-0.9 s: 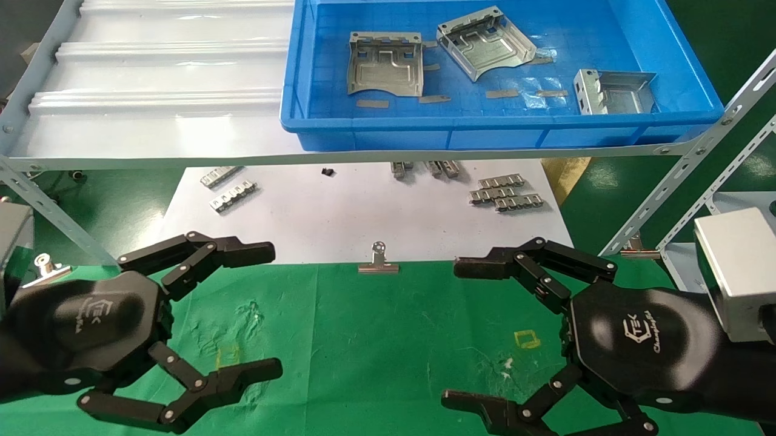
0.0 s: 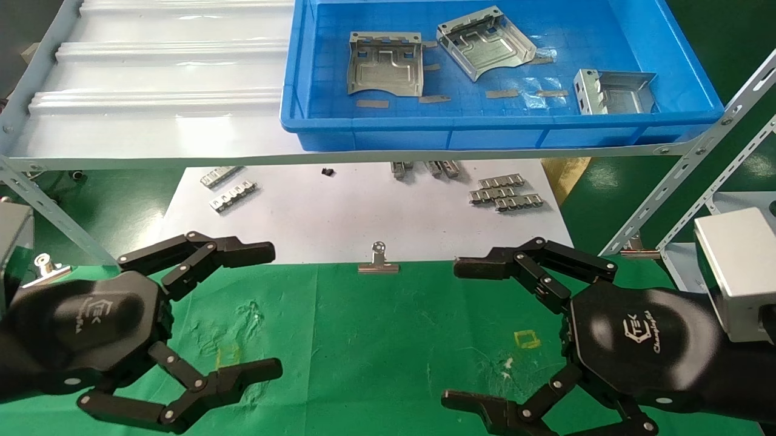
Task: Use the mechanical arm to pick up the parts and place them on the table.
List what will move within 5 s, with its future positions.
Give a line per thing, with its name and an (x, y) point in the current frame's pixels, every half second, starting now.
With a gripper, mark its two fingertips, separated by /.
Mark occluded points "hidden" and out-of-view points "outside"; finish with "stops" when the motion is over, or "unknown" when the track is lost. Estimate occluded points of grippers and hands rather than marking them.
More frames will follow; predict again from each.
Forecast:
silver metal bracket: (486, 44) (486, 44) (486, 44) (486, 44) (486, 44) (486, 44) (486, 44) (486, 44) (483, 51) (479, 61) (475, 70)
robot's left gripper: (283, 386)/(286, 269) (286, 381)/(289, 272) (298, 361)/(298, 285) (306, 336)/(306, 306) (307, 324)/(307, 317) (307, 324)/(307, 317) (305, 338)/(305, 304) (295, 367)/(296, 281) (284, 384)/(288, 271) stops
robot's right gripper: (458, 413)/(460, 303) (458, 413)/(460, 303) (458, 413)/(460, 303) (428, 310)/(442, 226) (410, 66)/(448, 37) (440, 62)/(481, 43) (435, 65)/(469, 47) (437, 72)/(455, 62) (440, 64)/(445, 61) (441, 41)/(443, 39) (447, 110)/(448, 108)

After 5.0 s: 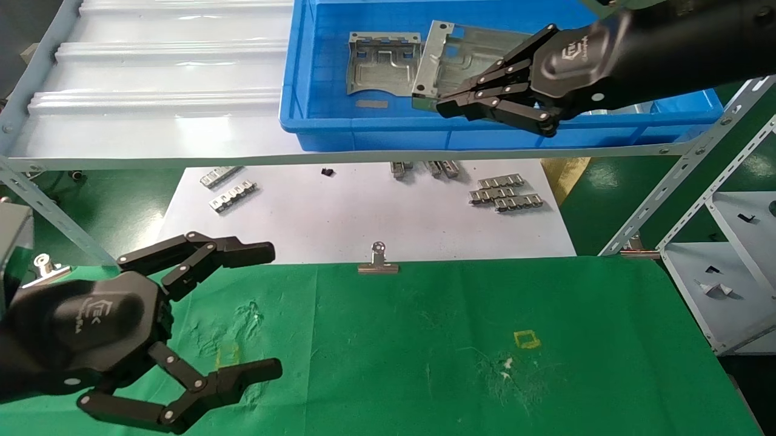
silver metal bracket: (475, 70) (487, 186) (501, 275) (517, 307) (533, 315) (542, 320) stops
robot's right gripper: (447, 110)/(448, 108) (472, 241)/(472, 238) (495, 335)/(494, 332) (525, 372)/(524, 369) (540, 370)/(539, 367) (541, 361)/(540, 357) (500, 333)/(498, 314) (488, 342)/(485, 301) (450, 358)/(451, 301) (430, 360)/(435, 295) (436, 370)/(442, 289)

